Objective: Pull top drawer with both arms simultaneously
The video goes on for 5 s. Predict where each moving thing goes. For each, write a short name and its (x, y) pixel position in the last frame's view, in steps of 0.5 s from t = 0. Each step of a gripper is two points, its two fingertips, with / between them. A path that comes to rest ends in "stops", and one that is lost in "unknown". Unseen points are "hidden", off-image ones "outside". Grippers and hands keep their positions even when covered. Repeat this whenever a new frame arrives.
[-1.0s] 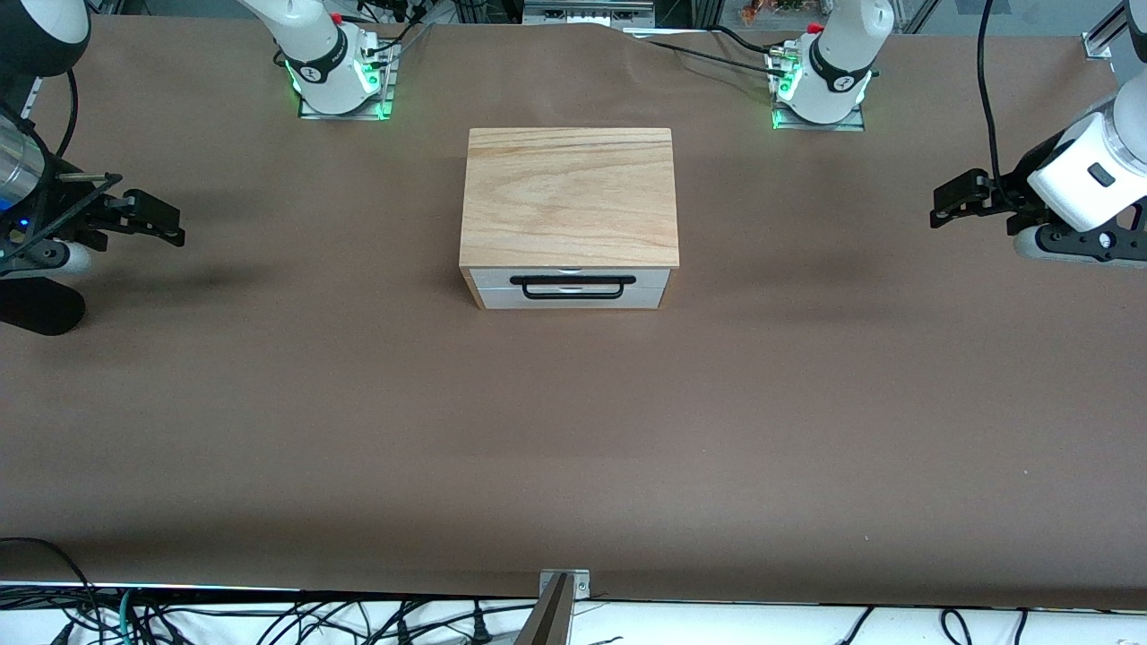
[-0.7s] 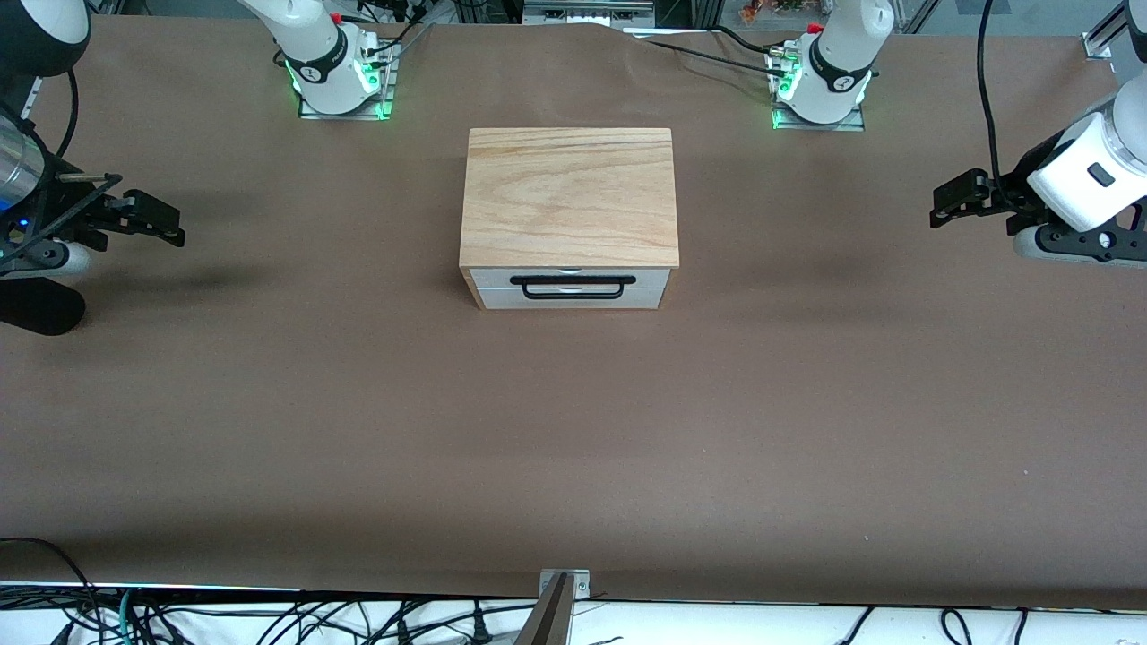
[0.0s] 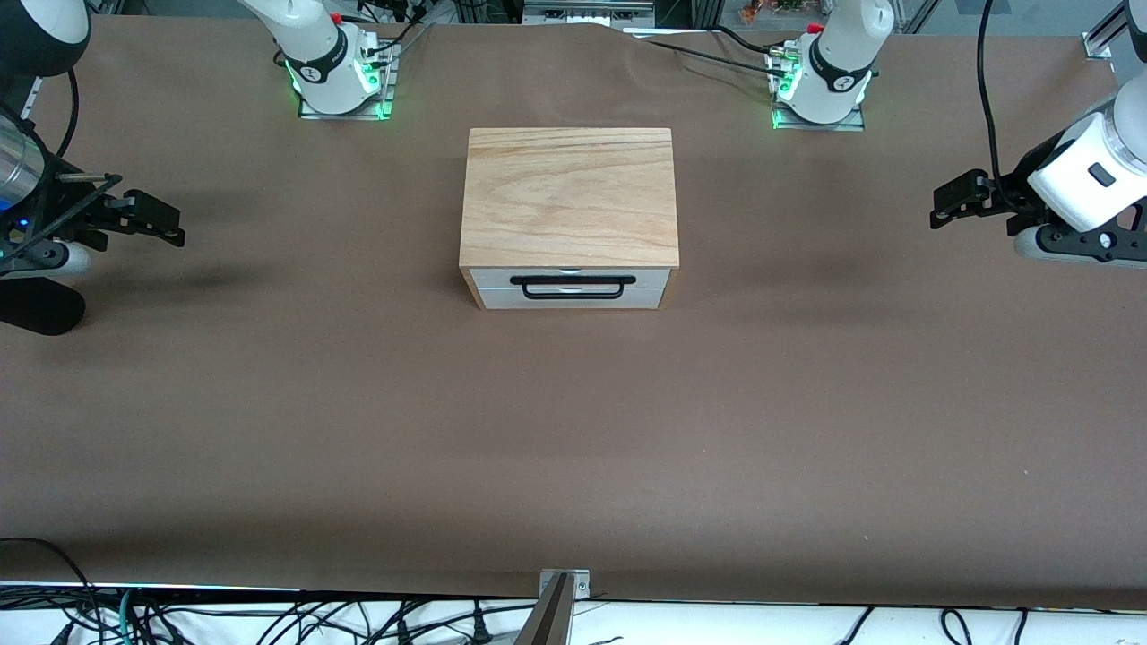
robot's left gripper: (935, 220)/(1005, 227) (935, 220)/(1005, 227) (935, 220)/(1005, 227) (935, 220)/(1005, 227) (926, 227)/(995, 234) (831, 254)/(891, 269) (728, 308)/(767, 317) (666, 336)/(684, 350) (643, 319)/(650, 336) (615, 293)/(621, 309) (608, 289)/(611, 298)
robot's right gripper: (108, 243)/(177, 240) (108, 242)/(178, 239) (108, 242)/(177, 238) (108, 241)/(177, 238) (110, 242)/(179, 239) (204, 261)/(259, 254) (380, 286)/(410, 282) (498, 305)/(518, 295) (525, 312)/(535, 294) (536, 305)/(540, 293) (536, 297)/(538, 290)

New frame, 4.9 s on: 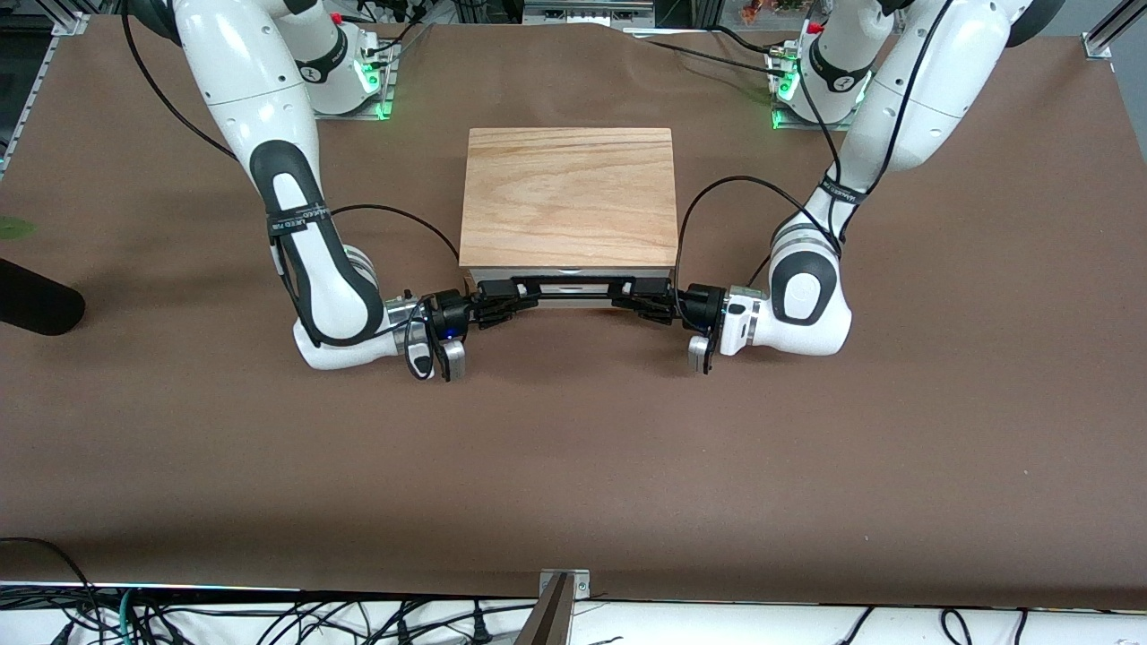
wooden drawer with white front and black handle: (570, 213) (570, 213) (570, 217) (570, 241) (570, 275) (569, 292) stops
robot's left gripper: (608, 288)/(612, 299) (608, 291)/(610, 297) (608, 292)/(610, 297) (607, 321)/(609, 326) (611, 358)/(612, 362) (610, 377)/(611, 381) (609, 379)/(610, 383) (643, 403)/(649, 416) (644, 404)/(652, 421) (684, 378)/(709, 396) (797, 361)/(847, 392)
robot's right gripper: (536, 299)/(539, 288) (536, 296)/(537, 291) (535, 298)/(537, 293) (533, 326)/(534, 321) (534, 363)/(536, 358) (532, 381)/(534, 377) (532, 383)/(534, 379) (520, 386)/(523, 373) (491, 386)/(502, 366) (402, 379)/(431, 352) (228, 339)/(276, 312)

